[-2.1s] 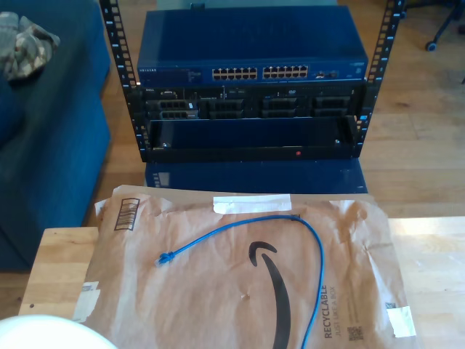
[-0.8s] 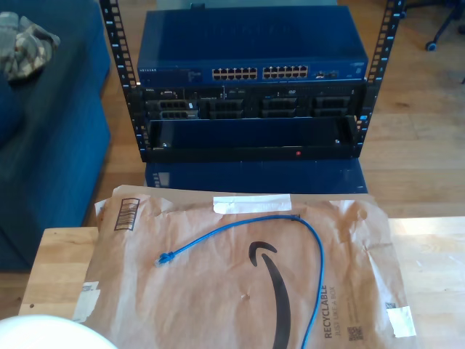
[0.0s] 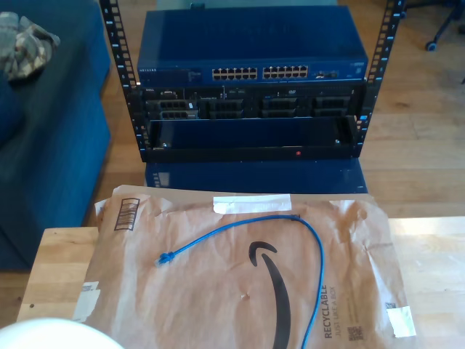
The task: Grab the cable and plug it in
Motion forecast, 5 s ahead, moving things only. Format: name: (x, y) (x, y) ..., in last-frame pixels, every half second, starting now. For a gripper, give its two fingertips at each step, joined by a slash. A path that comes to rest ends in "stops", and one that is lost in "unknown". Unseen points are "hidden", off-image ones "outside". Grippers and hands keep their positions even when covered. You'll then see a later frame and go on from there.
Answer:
blue ethernet cable: (296, 219) (296, 219) (296, 219) (296, 219) (296, 219) (296, 219) (296, 220) (296, 221) (302, 230) (318, 239) (361, 249)
robot's left gripper: outside outside outside outside/(20, 310) (38, 341)/(55, 297) (36, 333)/(52, 289) (37, 333)/(53, 289) (37, 333)/(53, 289) (37, 333)/(53, 289) (60, 300)/(72, 257) (128, 246)/(137, 205)
robot's right gripper: outside outside outside (347, 215)/(369, 254) (217, 215)/(237, 249) (192, 223)/(211, 255) (189, 235)/(207, 265) (191, 241)/(204, 262) (192, 246)/(195, 252) (195, 233)/(196, 236) (275, 207)/(275, 210)

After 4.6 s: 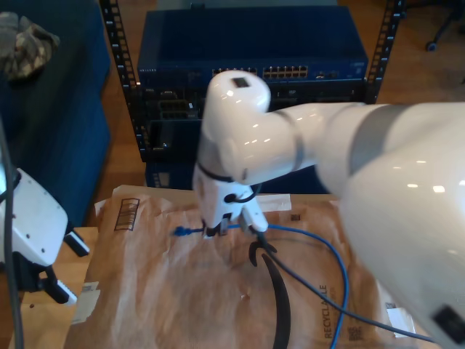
blue ethernet cable: (322, 241) (370, 252) (387, 247) (396, 229) (409, 229) (413, 223) (413, 214) (403, 212) (384, 208) (367, 204) (361, 201)
robot's left gripper: (69, 297)/(80, 253) (142, 231)/(150, 191) (213, 160)/(220, 120) (253, 88)/(261, 45) (235, 73)/(244, 30) (242, 43)/outside (242, 53)/(253, 14) (244, 52)/(253, 17) (248, 51)/(256, 17) (248, 50)/(255, 17) (250, 47)/(254, 21)
robot's right gripper: (211, 227)/(213, 230) (283, 207)/(284, 211) (315, 186)/(315, 190) (327, 143)/(327, 147) (355, 136)/(355, 140) (357, 121)/(357, 125) (353, 94)/(352, 98) (341, 79)/(341, 84) (318, 78)/(318, 82) (296, 73)/(296, 77) (289, 67)/(289, 70)

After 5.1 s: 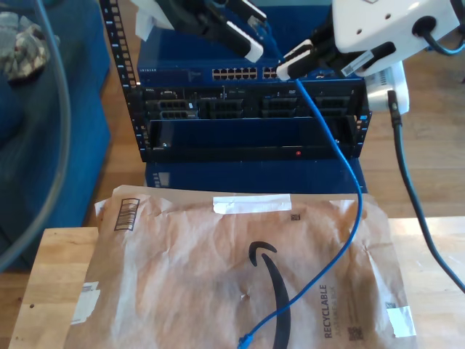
blue ethernet cable: (360, 200) (360, 200) (361, 200) (363, 200) (361, 200) (361, 200) (360, 199) (356, 192) (361, 174) (370, 154) (366, 154)
robot's left gripper: (250, 45)/(253, 21) (250, 40)/(250, 24) (248, 36)/(248, 22) (239, 37)/(238, 27) (243, 39)/(243, 28) (252, 32)/(252, 21) (250, 42)/(250, 32) (250, 40)/(250, 33) (258, 51)/(258, 47) (224, 33)/(226, 33) (214, 24)/(218, 24)
robot's right gripper: (288, 66)/(288, 70) (282, 70)/(282, 74) (286, 71)/(285, 75) (287, 72)/(287, 76) (287, 71)/(287, 75) (287, 71)/(287, 75) (287, 71)/(287, 75) (287, 71)/(286, 75) (299, 35)/(298, 88) outside/(323, 44) outside/(271, 42)

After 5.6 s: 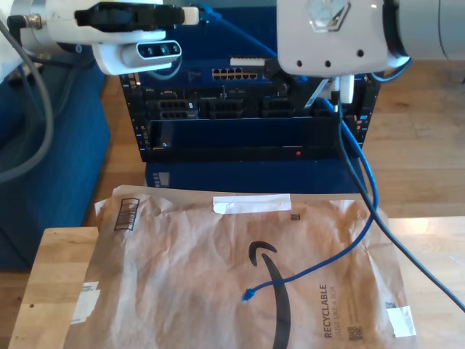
blue ethernet cable: (360, 154) (355, 157) (361, 157) (375, 152) (370, 151) (396, 142) (411, 159) (421, 184) (440, 207) (458, 225) (459, 226)
robot's left gripper: (194, 20)/(200, 20) (193, 24)/(199, 25) (192, 25)/(198, 26) (192, 25)/(198, 26) (190, 21)/(196, 22) (189, 22)/(195, 23) (151, 3)/(189, 7) (114, 105)/(126, 101) (21, 272)/(32, 243) outside outside
robot's right gripper: outside/(246, 58) outside/(227, 48) (222, 8)/(223, 41) (221, 12)/(222, 35) (217, 10)/(218, 33) (219, 1)/(219, 12) (220, 12)/(220, 22) (316, 56)/(315, 63) (364, 101)/(363, 107) (370, 111)/(370, 116) (371, 112)/(370, 118)

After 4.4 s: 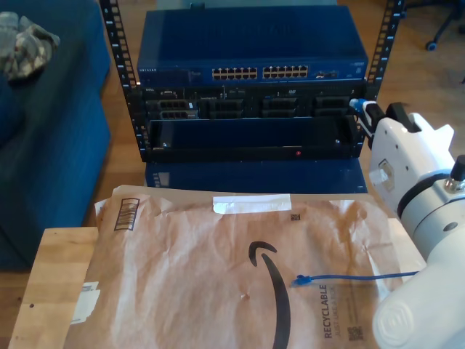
blue ethernet cable: (458, 225) (459, 226) (460, 228) (461, 234) (463, 240) (461, 240) (458, 239) (438, 231) (429, 230) (420, 229) (407, 214)
robot's right gripper: (371, 111)/(370, 117) (371, 112)/(370, 118) (372, 120)/(372, 126) (372, 122)/(372, 127) (379, 134)/(378, 140) (358, 149)/(358, 154) (354, 152)/(354, 157) (327, 135)/(327, 141) (312, 129)/(312, 134) (318, 135)/(319, 140) (319, 120)/(319, 124)

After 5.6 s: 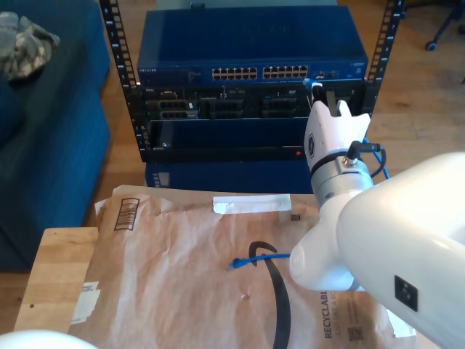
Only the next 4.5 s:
blue ethernet cable: (392, 196) (384, 186) (379, 179) (375, 174) (372, 170) (371, 167) stops
robot's right gripper: (317, 91)/(316, 95) (315, 88)/(314, 92) (327, 86)/(326, 90) (319, 82)/(318, 86) (312, 80)/(311, 83) (311, 86)/(311, 89) (312, 79)/(311, 83) stops

